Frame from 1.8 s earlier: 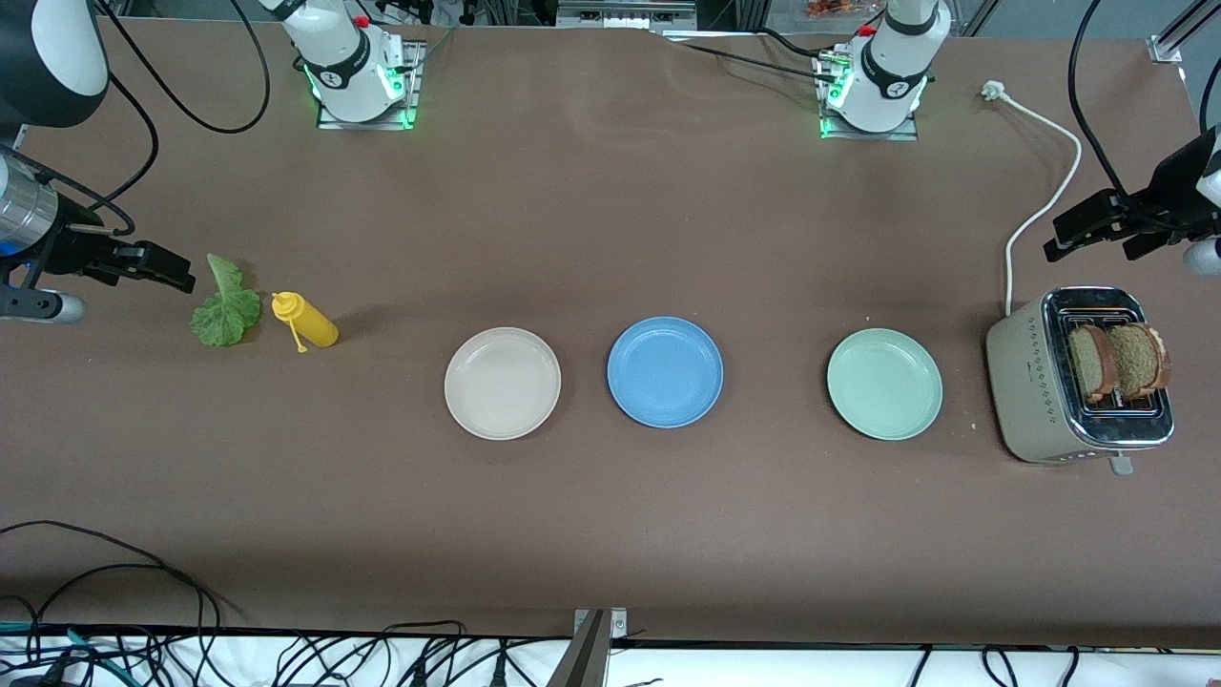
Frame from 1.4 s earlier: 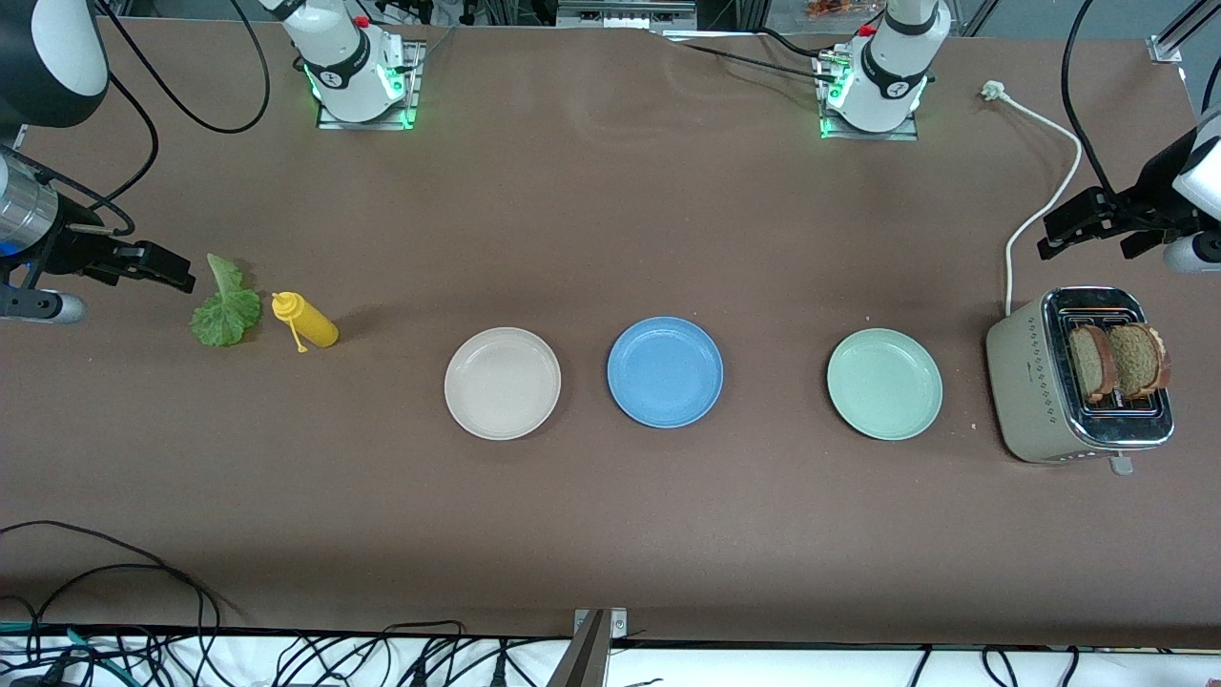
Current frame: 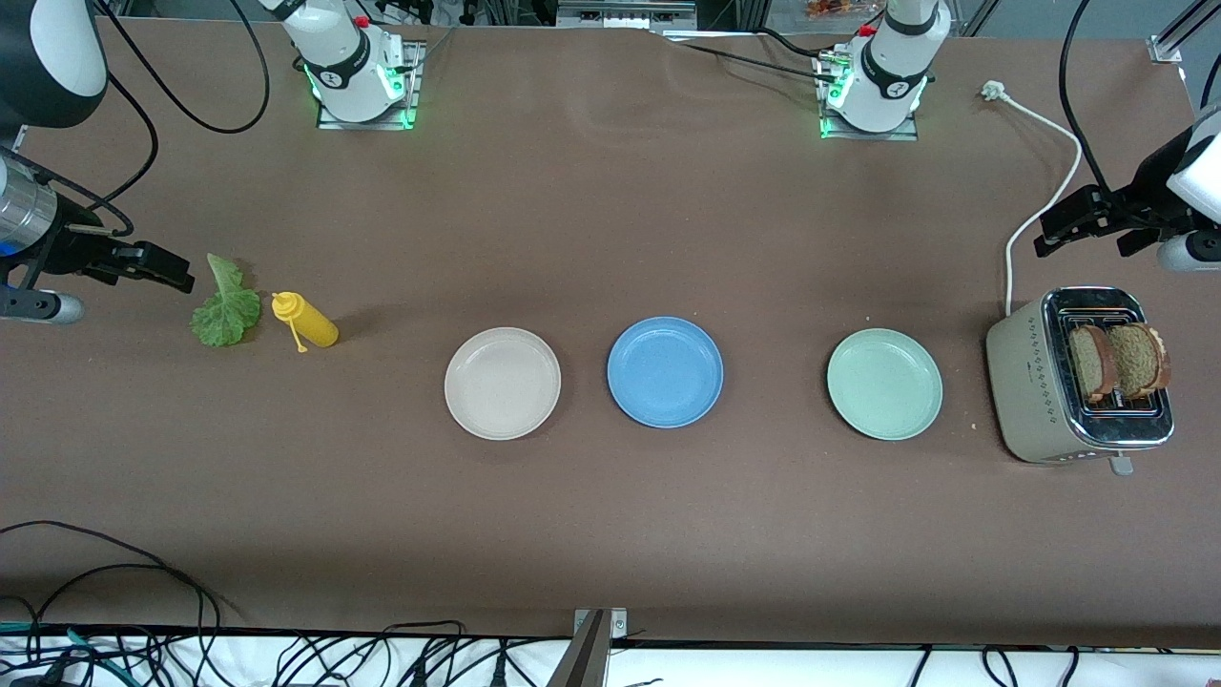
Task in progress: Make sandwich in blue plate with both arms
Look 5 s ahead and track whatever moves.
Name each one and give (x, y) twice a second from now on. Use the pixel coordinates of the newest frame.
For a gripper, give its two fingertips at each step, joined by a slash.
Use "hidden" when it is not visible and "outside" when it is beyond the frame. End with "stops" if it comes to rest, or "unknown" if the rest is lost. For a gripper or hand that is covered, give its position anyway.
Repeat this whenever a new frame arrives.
robot's left gripper: (1039, 248)/(1116, 248) (1033, 246)/(1110, 246) (1034, 246)/(1110, 246) (1033, 246)/(1109, 246) (1033, 246)/(1109, 246) (1031, 246)/(1107, 247) (1030, 246)/(1107, 247) (1029, 250)/(1105, 250) (1032, 279)/(1104, 276) (1069, 330)/(1145, 323) (1084, 374)/(1154, 371)

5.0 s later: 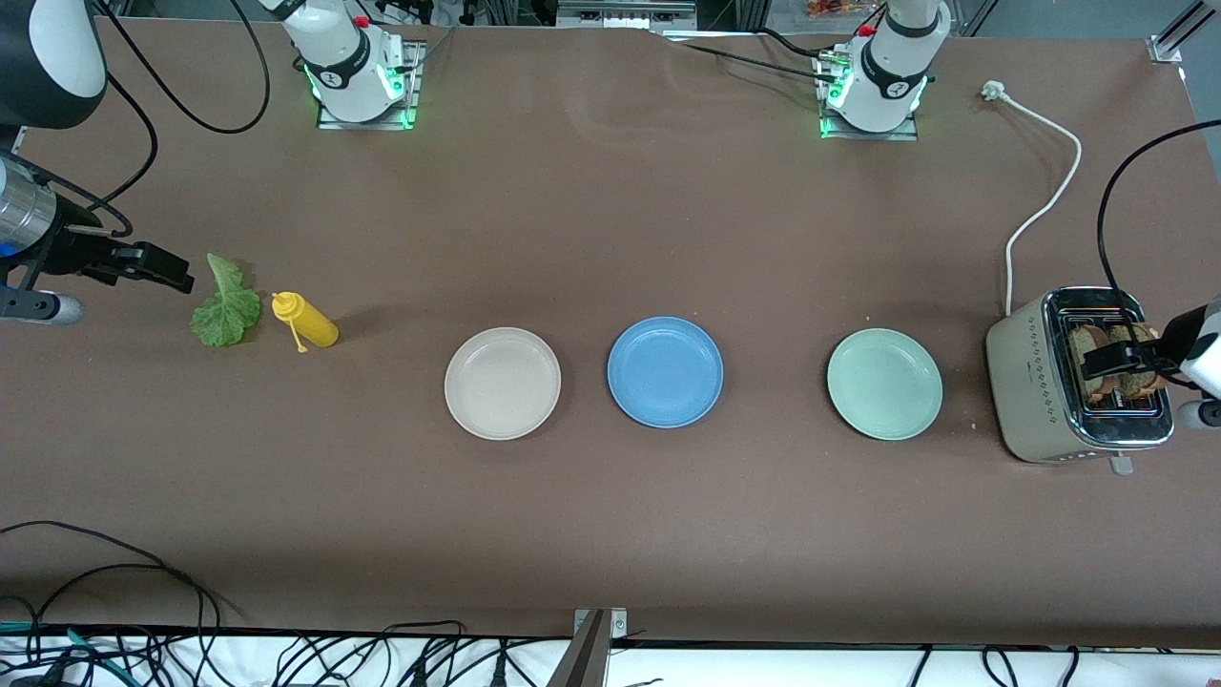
slice of brown bread: (1089, 365) (1089, 365) (1089, 365) (1089, 365) (1063, 362) (1010, 356) (949, 351) (828, 354) (707, 357) (636, 367) (645, 374)
robot's left gripper: (1086, 372)/(1157, 369) (1067, 370)/(1125, 366) (1078, 363)/(1115, 361) (1092, 357)/(1104, 357) (1095, 355)/(1103, 355) (1108, 333)/(1115, 334) (972, 312)/(978, 314) (796, 295)/(800, 298) (661, 311)/(665, 314) (658, 360)/(661, 362) (676, 373)/(678, 375)

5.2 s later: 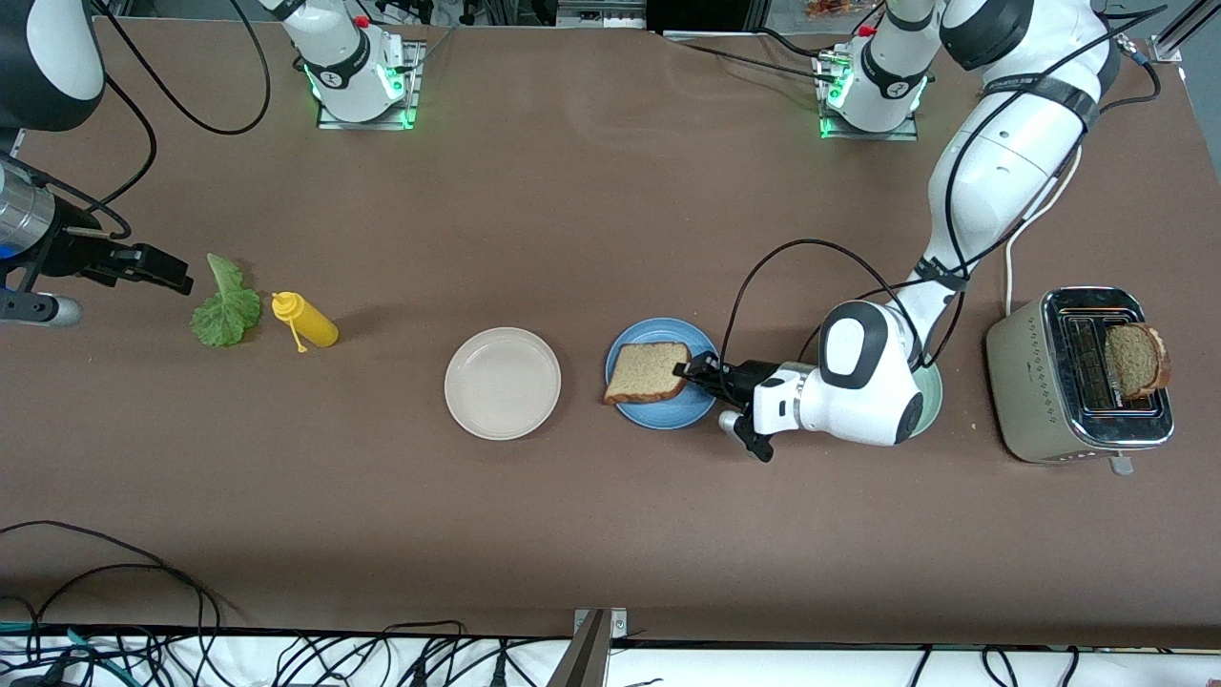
green lettuce leaf: (227, 307) (227, 307) (227, 307) (227, 307) (227, 307) (227, 307) (227, 307) (227, 307) (225, 305) (212, 305) (279, 315)
robot's left gripper: (675, 368)/(677, 370) (676, 361)/(683, 368) (714, 355)/(739, 388) (765, 346)/(802, 389) (836, 296)/(896, 335) (961, 265)/(1038, 289) (996, 288)/(1071, 303) (1010, 265)/(1085, 279) stops
robot's right gripper: (117, 280)/(185, 288) (117, 280)/(185, 288) (118, 281)/(186, 288) (119, 281)/(187, 288) (93, 283)/(161, 289) (128, 310)/(187, 315) (174, 298)/(225, 302) (198, 284)/(244, 288) (219, 280)/(244, 283) (226, 279)/(228, 279) (203, 264)/(206, 265)

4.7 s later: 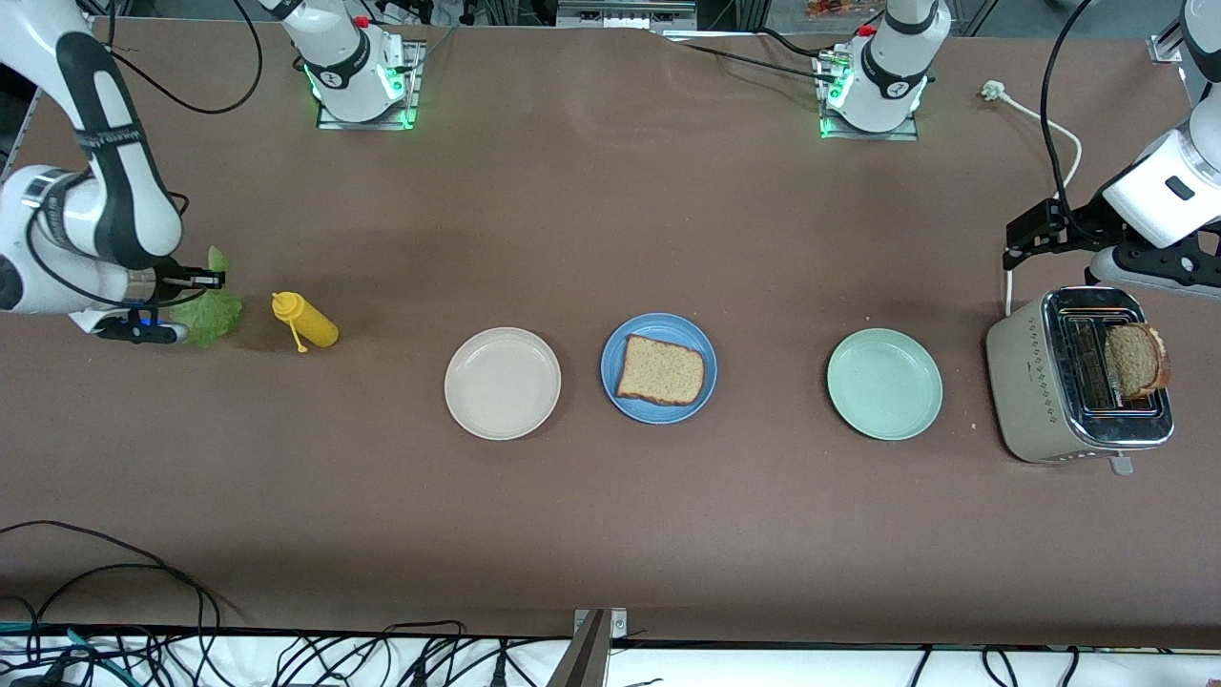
green lettuce leaf: (206, 305) (323, 321) (441, 336) (555, 352) (620, 363) (650, 374) stops
robot's right gripper: (217, 276)/(219, 276) (209, 261)/(212, 261) (364, 285)/(368, 285) (580, 316)/(582, 316) (652, 333)/(654, 333) (679, 355)/(681, 355) (679, 355)/(681, 356) (671, 352)/(688, 357) (616, 346)/(663, 364) (468, 328)/(528, 336) (252, 324)/(315, 306)

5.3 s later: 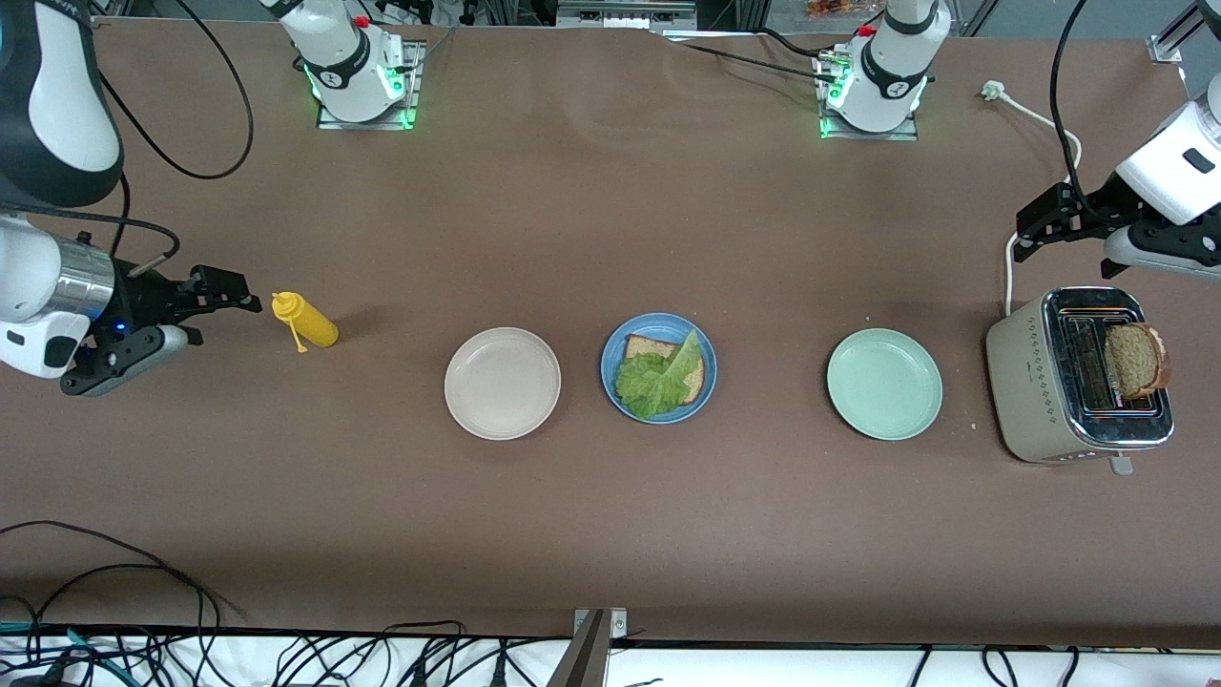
yellow mustard bottle: (307, 321) (307, 321) (307, 321) (307, 321) (307, 321) (307, 321) (307, 321) (300, 329) (286, 343) (321, 357) (407, 365)
robot's right gripper: (202, 336)/(256, 306) (212, 340)/(255, 302) (215, 334)/(251, 291) (236, 326)/(263, 283) (270, 330)/(292, 286) (283, 333)/(304, 289) (296, 338)/(315, 293) (309, 338)/(321, 310) (296, 352)/(303, 336) (303, 353)/(307, 347) (412, 364)/(416, 359)

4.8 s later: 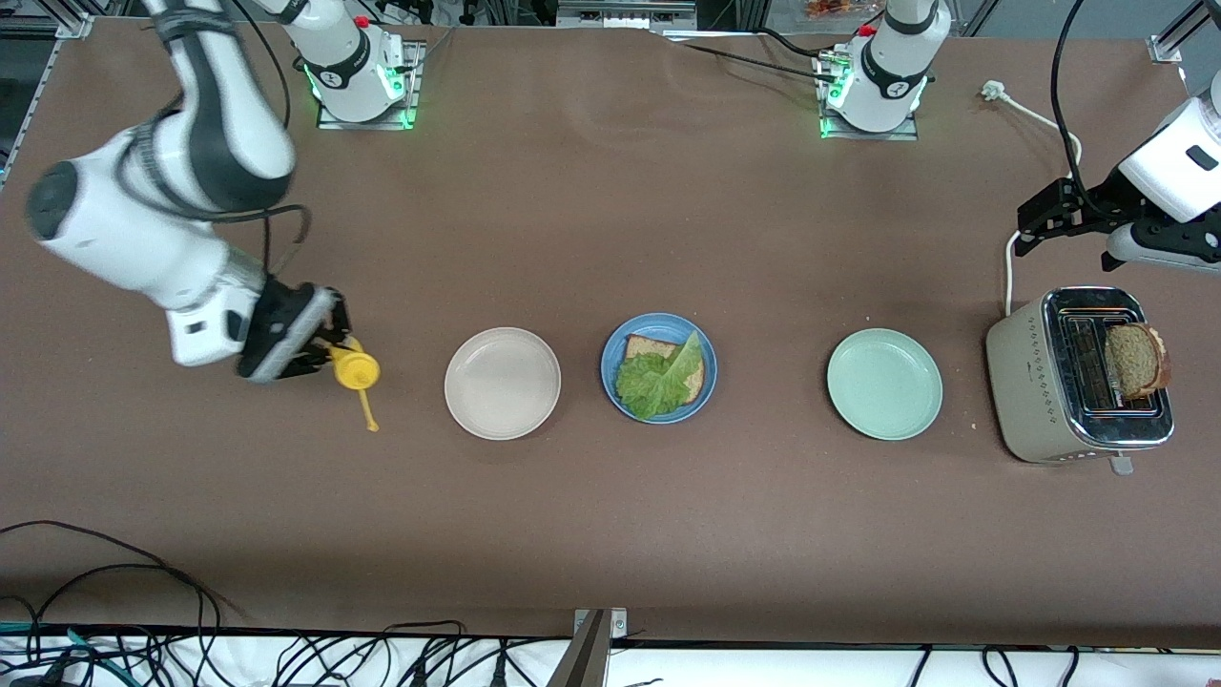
yellow mustard bottle: (351, 365) (480, 366) (553, 349) (570, 345) (564, 347) (515, 357) (434, 363) (326, 357) (276, 336) (281, 322) (285, 324)
robot's left gripper: (1020, 249)/(1100, 263) (1020, 249)/(1100, 263) (1021, 249)/(1101, 263) (1020, 246)/(1100, 260) (1021, 242)/(1101, 256) (1077, 244)/(1157, 246) (1175, 252)/outside (1183, 307)/outside (1155, 349)/(1216, 343) (1114, 356)/(1160, 352) (1131, 354)/(1141, 354)
robot's right gripper: (348, 363)/(352, 357) (479, 370)/(483, 365) (541, 351)/(543, 348) (557, 349)/(558, 346) (557, 349)/(557, 345) (532, 358)/(533, 354) (416, 368)/(420, 362) (312, 358)/(315, 352) (269, 341)/(271, 335) (287, 326)/(288, 320) (293, 327)/(294, 321)

